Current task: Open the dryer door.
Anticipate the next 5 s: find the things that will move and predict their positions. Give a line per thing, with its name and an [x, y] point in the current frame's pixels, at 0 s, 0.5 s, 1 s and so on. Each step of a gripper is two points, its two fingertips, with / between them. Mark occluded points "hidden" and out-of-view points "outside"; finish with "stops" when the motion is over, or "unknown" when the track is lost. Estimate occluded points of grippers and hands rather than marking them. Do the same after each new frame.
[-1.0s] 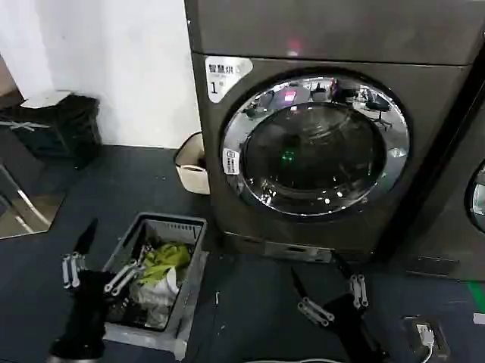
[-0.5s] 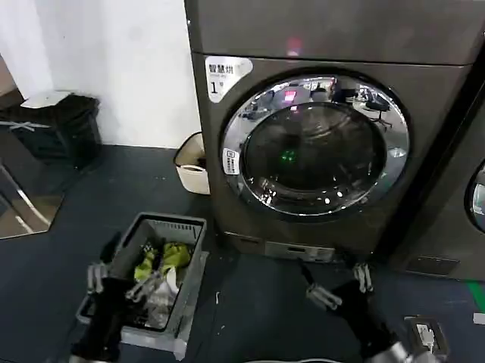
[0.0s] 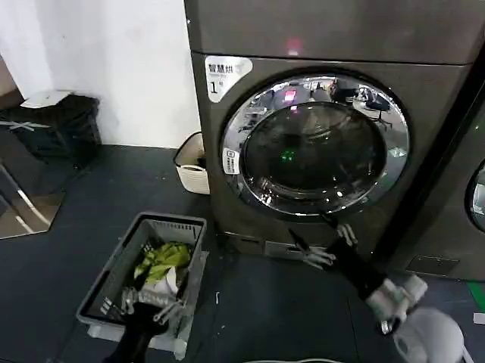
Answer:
round chrome-rimmed dryer door: [315, 146] [315, 146] [315, 146] [315, 146] [315, 146] [314, 149] [314, 160] [324, 183] [339, 200] [381, 219] [436, 235]
left gripper: [145, 270]/[186, 275] [158, 285]/[197, 293] [169, 286]/[203, 301] [168, 285]/[203, 301] [170, 285]/[203, 302] [166, 282]/[198, 299] [157, 265]/[189, 280] [171, 244]/[200, 259] [221, 209]/[242, 230] [290, 223]/[310, 252] [358, 241]/[377, 278]
right gripper: [289, 229]/[321, 213] [266, 200]/[298, 181] [248, 186]/[277, 167] [236, 180]/[258, 163] [222, 177]/[243, 157] [225, 187]/[242, 167] [230, 219]/[244, 194] [267, 269]/[269, 232] [349, 284]/[368, 251] [352, 309]/[377, 279] outside

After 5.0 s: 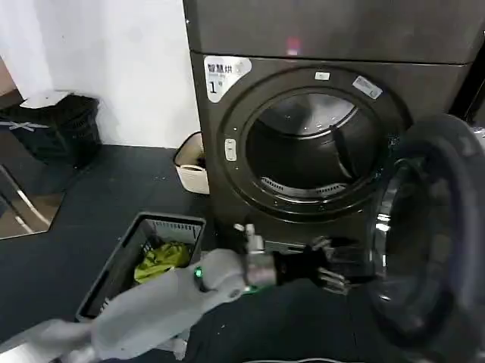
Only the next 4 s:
round chrome-rimmed dryer door: [436, 235] [465, 228] [471, 221] stops
left gripper: [358, 241]/[377, 278] [424, 246]/[444, 283] [452, 230]/[480, 265] [415, 196]/[440, 227] [395, 171]/[423, 198] [321, 170]/[348, 198] [249, 197]/[266, 226] [185, 226]/[196, 258] [121, 256]/[125, 289]

